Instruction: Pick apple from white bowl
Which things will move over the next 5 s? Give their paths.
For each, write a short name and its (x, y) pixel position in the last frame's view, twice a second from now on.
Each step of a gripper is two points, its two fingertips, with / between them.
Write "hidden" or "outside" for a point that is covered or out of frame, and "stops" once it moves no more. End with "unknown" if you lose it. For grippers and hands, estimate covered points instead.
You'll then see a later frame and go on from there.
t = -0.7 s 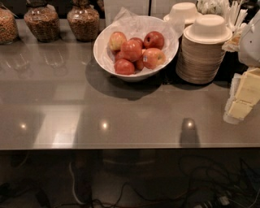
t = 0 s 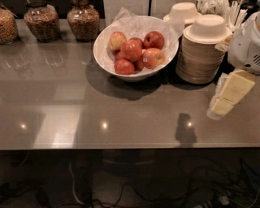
robot gripper with yellow fingers: (214, 117)/(211, 112) (193, 101)/(191, 95) (172, 85)/(172, 78) (154, 71)/(155, 64) (147, 63)/(149, 56) (144, 60)/(147, 52) (145, 62)/(148, 52) (146, 64)/(149, 52) (146, 67)/(150, 53) (145, 70)/(151, 54) (147, 70)/(153, 54)

